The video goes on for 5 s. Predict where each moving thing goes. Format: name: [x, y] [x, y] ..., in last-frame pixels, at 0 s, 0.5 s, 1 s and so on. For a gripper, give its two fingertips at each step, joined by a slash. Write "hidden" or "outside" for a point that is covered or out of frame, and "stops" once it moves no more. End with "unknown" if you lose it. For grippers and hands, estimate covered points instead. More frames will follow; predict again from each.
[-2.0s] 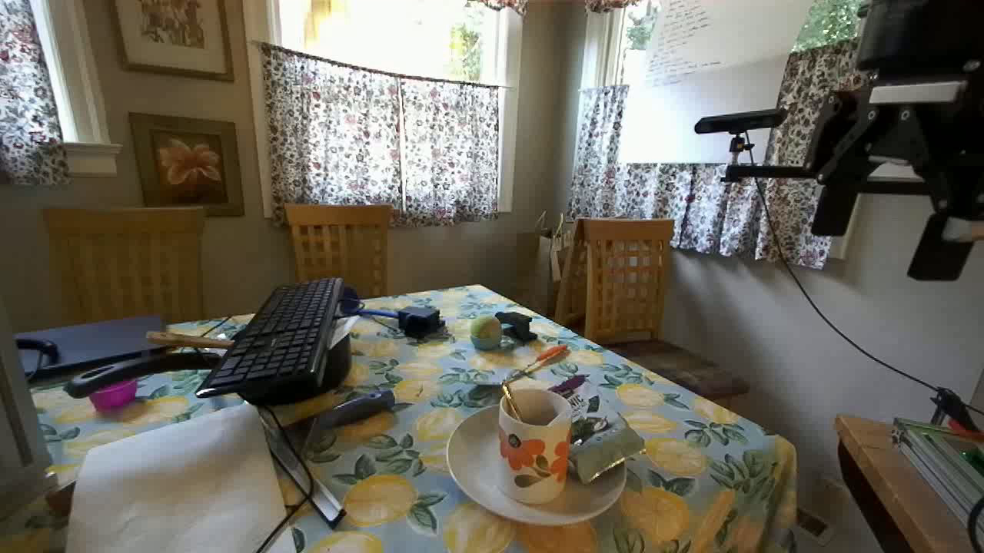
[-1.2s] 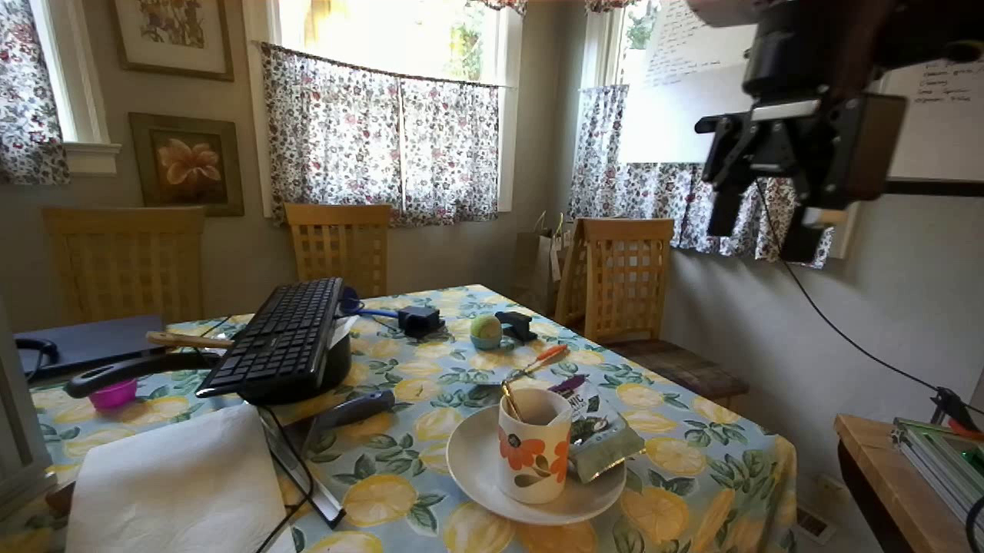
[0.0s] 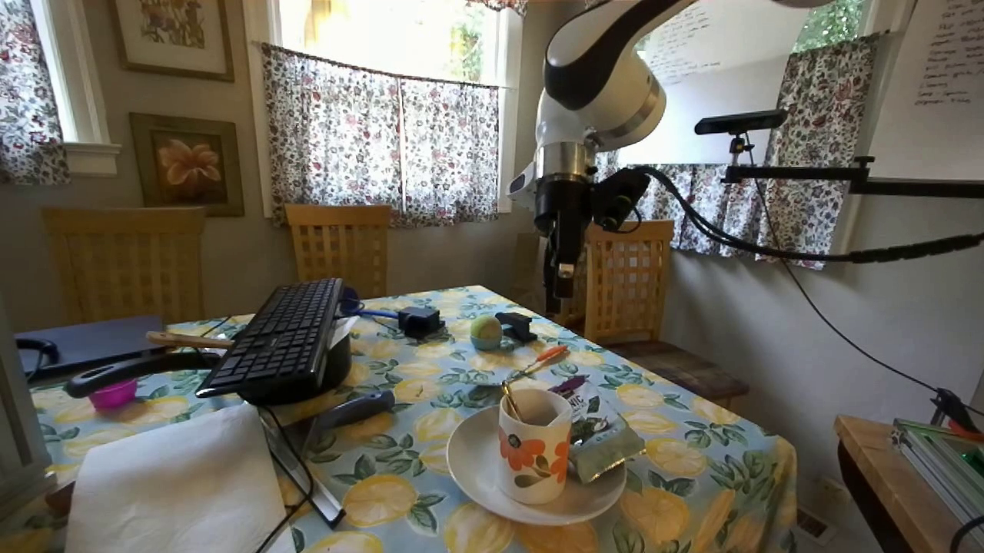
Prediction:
gripper: [555, 313]/[565, 300] [553, 315]/[560, 300] [559, 336]/[560, 313] [524, 372]/[511, 349] [516, 380]/[496, 360] [523, 382]/[523, 369] [521, 391]/[531, 372] [530, 415]/[542, 394] [529, 414]/[540, 388] [525, 420]/[531, 387] [504, 427]/[501, 399]

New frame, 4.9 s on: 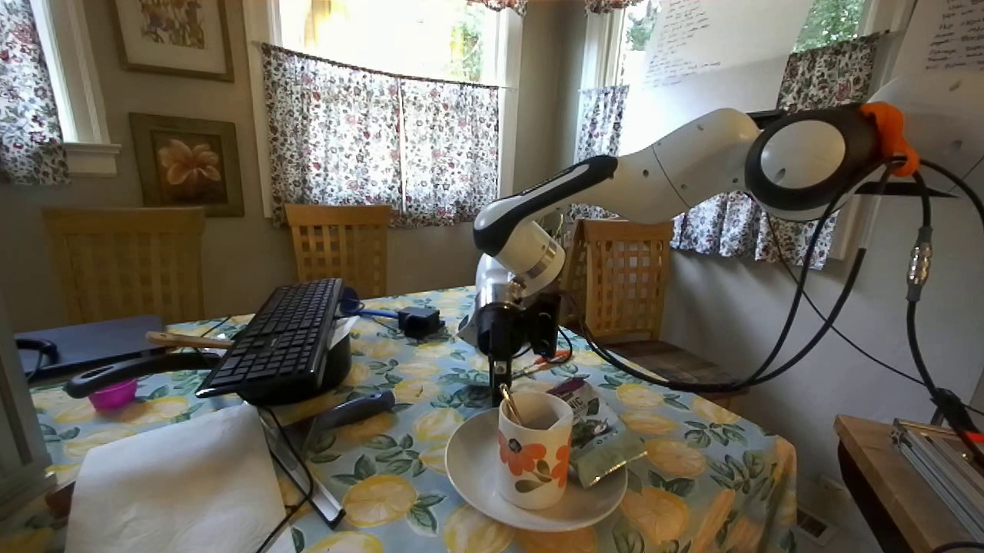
white plate: [537, 469] [537, 471] [518, 461] [499, 449] [448, 438] [434, 439] [434, 439] [440, 421] [440, 403] [430, 391] [425, 377]
white mug with orange flowers: [535, 450] [535, 453] [499, 441] [461, 428] [411, 410] [398, 411] [397, 410] [406, 394] [410, 377] [403, 365] [406, 351]
green and purple snack packet: [593, 432] [593, 433] [564, 426] [532, 418] [480, 410] [467, 416] [466, 418] [469, 405] [466, 391] [454, 380] [446, 370]
spatula with orange handle: [517, 373] [512, 373] [513, 373] [513, 373] [515, 375] [515, 375] [515, 375] [516, 375] [529, 373] [536, 375] [545, 379]
flat silver metal bar: [300, 472] [300, 472] [300, 472] [300, 472] [300, 472] [300, 472] [300, 472] [301, 471] [311, 466] [316, 457] [318, 454]
tool with dark grey handle: [347, 415] [347, 415] [347, 415] [347, 415] [345, 417] [344, 418] [344, 418] [344, 416] [343, 409] [333, 403] [324, 400]
gripper: [506, 425]/[505, 396] [498, 436]/[495, 425] [501, 433]/[501, 431] [490, 421]/[489, 419] [445, 394]/[444, 393] [436, 393]/[435, 392] [439, 394]/[438, 393] [448, 382]/[447, 381] [455, 371]/[454, 370] [451, 364]/[449, 363] [453, 357]/[451, 355]

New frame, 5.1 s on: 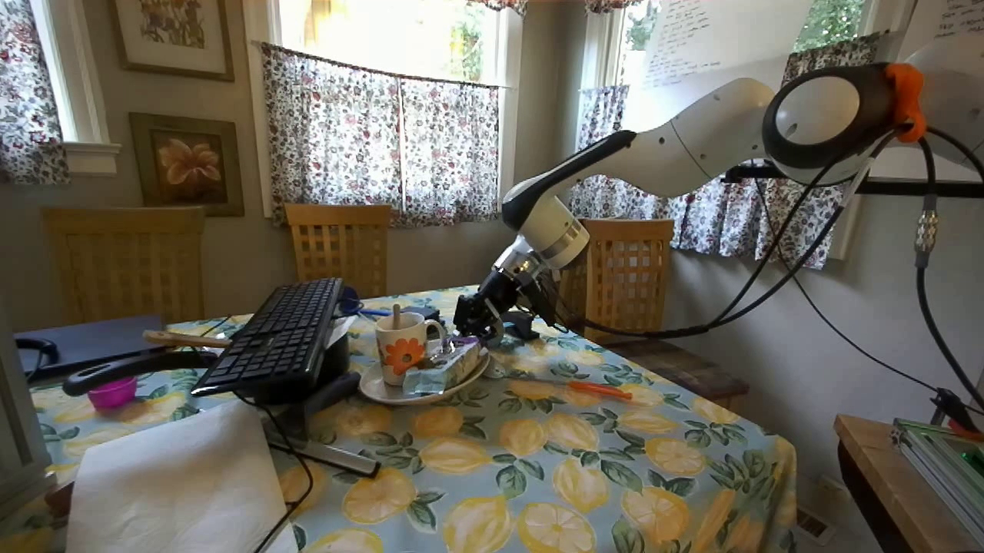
white plate: [424, 375] [417, 362] [417, 355] [421, 361] stops
green and purple snack packet: [444, 369] [434, 357] [429, 352] [430, 362] stops
spatula with orange handle: [546, 379] [546, 387] [544, 387] [543, 393] [539, 395] [534, 396] stops
gripper: [454, 356]/[452, 354] [455, 348]/[453, 346] [459, 345]/[457, 342] [470, 342]/[454, 326] [488, 333]/[459, 306] [513, 313]/[478, 289] [539, 314]/[500, 296] [537, 328]/[497, 312] [548, 335]/[509, 323] [554, 340]/[516, 334] [513, 337]/[473, 322]

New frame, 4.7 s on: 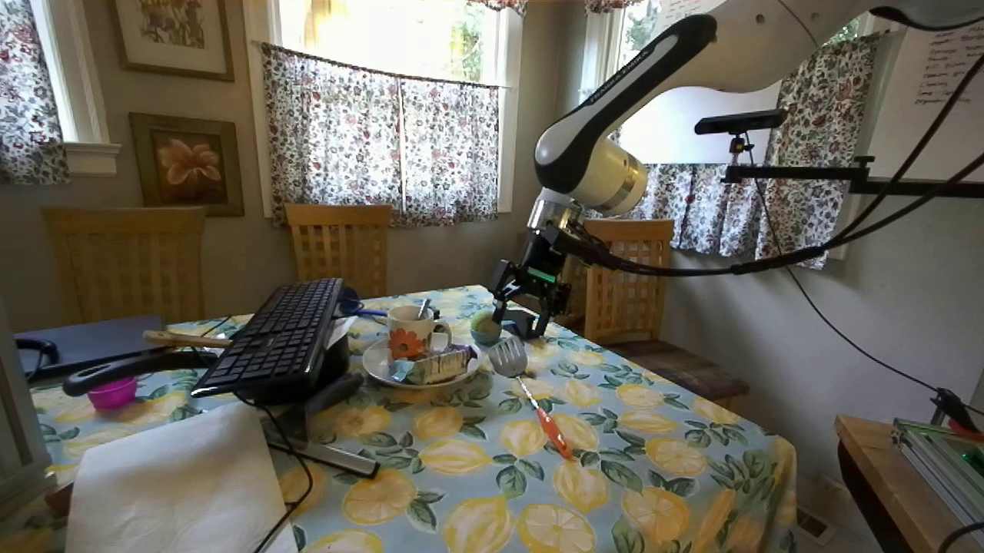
green and purple snack packet: [432, 366] [432, 366] [427, 366] [435, 359] [473, 350] [501, 349] [457, 380] [430, 421] [432, 459] stops
gripper: [539, 334]/[499, 324] [494, 349]/[453, 333] [456, 359]/[435, 350] [453, 351]/[449, 349] [483, 329]/[481, 328] [499, 337]/[498, 336] [458, 357]/[456, 357] [435, 391]/[433, 391] [446, 418]/[439, 418] [476, 361]/[447, 355] [507, 290]/[478, 278]

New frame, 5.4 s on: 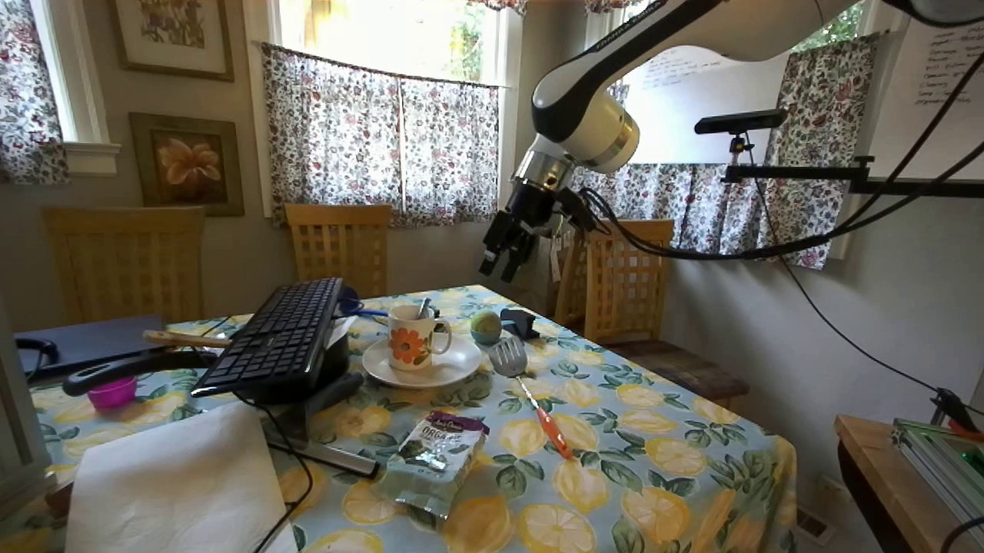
white mug with orange flowers: [412, 338] [412, 338] [412, 338] [412, 338] [412, 338] [412, 338] [411, 337] [408, 334] [409, 325] [422, 293] [463, 280]
gripper: [506, 282]/[486, 276] [504, 281]/[485, 275] [489, 273]/[485, 277] [451, 283]/[450, 298] [443, 297]/[444, 315] [435, 314]/[436, 334] [435, 325]/[437, 340] [432, 331]/[433, 336] [432, 331]/[432, 334] [446, 298]/[446, 299] [488, 282]/[488, 283]

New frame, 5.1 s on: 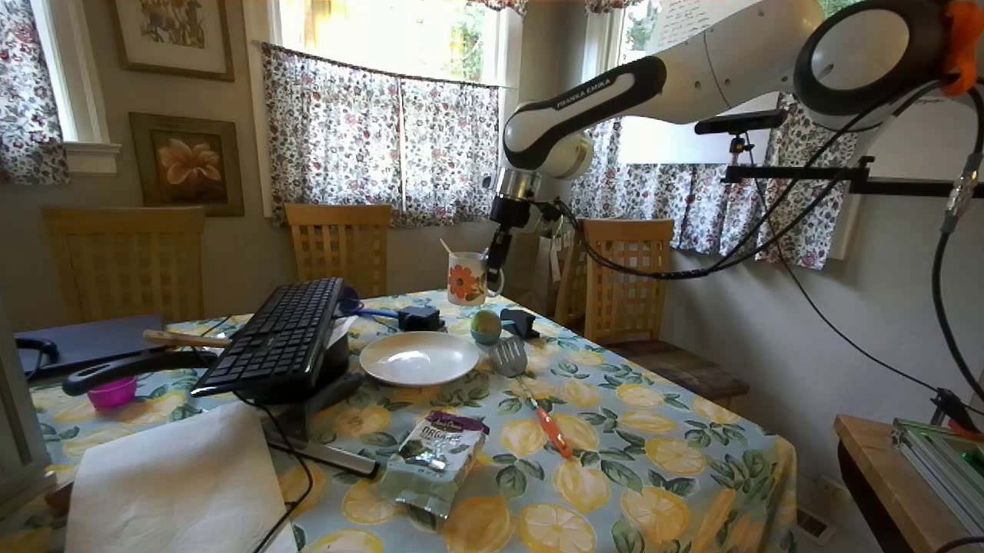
white mug with orange flowers: [469, 278] [477, 277] [485, 275] [484, 280] [479, 288] [477, 290] [474, 297] stops
gripper: [494, 282]/[493, 283] [509, 284]/[507, 285] [502, 283]/[499, 283] [502, 292]/[499, 292] [490, 299]/[487, 299] [491, 299]/[488, 299] [486, 304]/[483, 305] [489, 308]/[481, 309] [500, 288]/[476, 291] [524, 256]/[505, 262] [535, 273]/[530, 281]

